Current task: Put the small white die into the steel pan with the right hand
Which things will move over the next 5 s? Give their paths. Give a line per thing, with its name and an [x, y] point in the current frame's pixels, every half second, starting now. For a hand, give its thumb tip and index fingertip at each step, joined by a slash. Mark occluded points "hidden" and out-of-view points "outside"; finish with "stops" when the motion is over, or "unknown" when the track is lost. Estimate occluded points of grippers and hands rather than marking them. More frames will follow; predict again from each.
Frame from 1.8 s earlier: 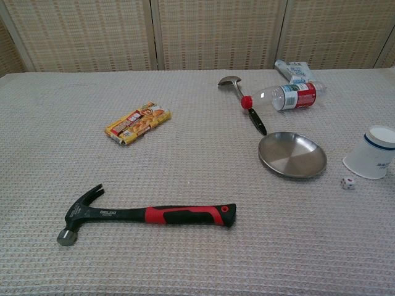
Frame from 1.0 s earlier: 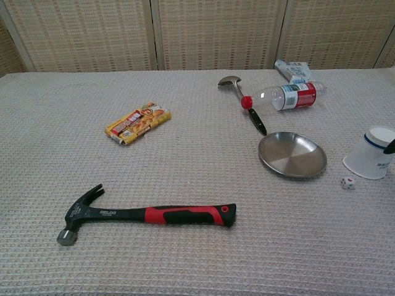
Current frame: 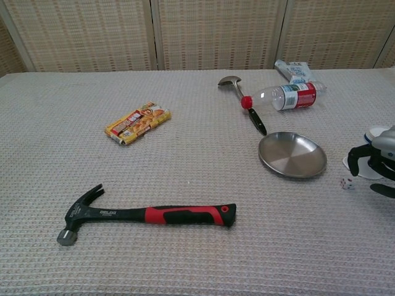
small white die: [347, 183] [347, 183] [347, 183] [350, 184] [350, 183] [329, 156] [305, 155] [299, 155] stops
white paper cup with blue stripe: [372, 154] [372, 154] [372, 152] [372, 151] [372, 151] [372, 153] [372, 153] [372, 153] [372, 153] [374, 152] [381, 150]
right robot hand: [371, 187]/[355, 175] [364, 186]/[347, 172] [361, 192]/[343, 176] [360, 192]/[346, 178] [356, 189]/[347, 177] [333, 162]/[326, 149] [321, 154]/[308, 130] [358, 150]/[332, 105] [378, 160]/[354, 125] [377, 155]/[357, 130] [388, 156]/[371, 133]

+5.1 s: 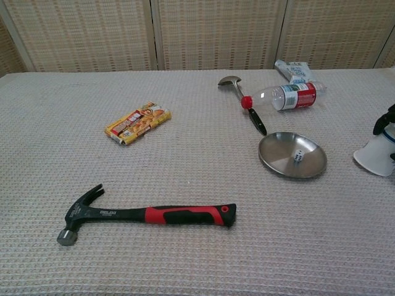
white paper cup with blue stripe: [383, 150] [384, 148] [367, 137] [331, 127] [313, 138] [306, 140] [300, 145] [313, 137] [318, 138] [315, 142] [313, 143]
round steel pan: [293, 155] [293, 155] [293, 155] [293, 155] [293, 155] [297, 153] [297, 153] [302, 153] stops
right robot hand: [391, 156]/[375, 134] [391, 154]/[378, 133] [372, 143]/[360, 121] [335, 132]/[323, 111] [316, 141]/[305, 122] [306, 143]/[295, 126] [293, 148]/[285, 134] [304, 140]/[297, 127] [306, 140]/[300, 128] [302, 142]/[297, 131] [301, 143]/[295, 132]

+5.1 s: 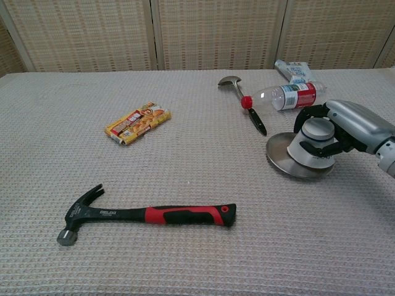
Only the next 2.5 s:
white paper cup with blue stripe: [313, 144] [318, 129] [386, 140] [391, 144] [378, 149] [378, 150]
right robot hand: [301, 143]/[295, 132] [307, 130]/[301, 117] [376, 144]/[370, 129] [383, 146]/[376, 133] [384, 162]/[368, 103] [394, 145]/[381, 84]

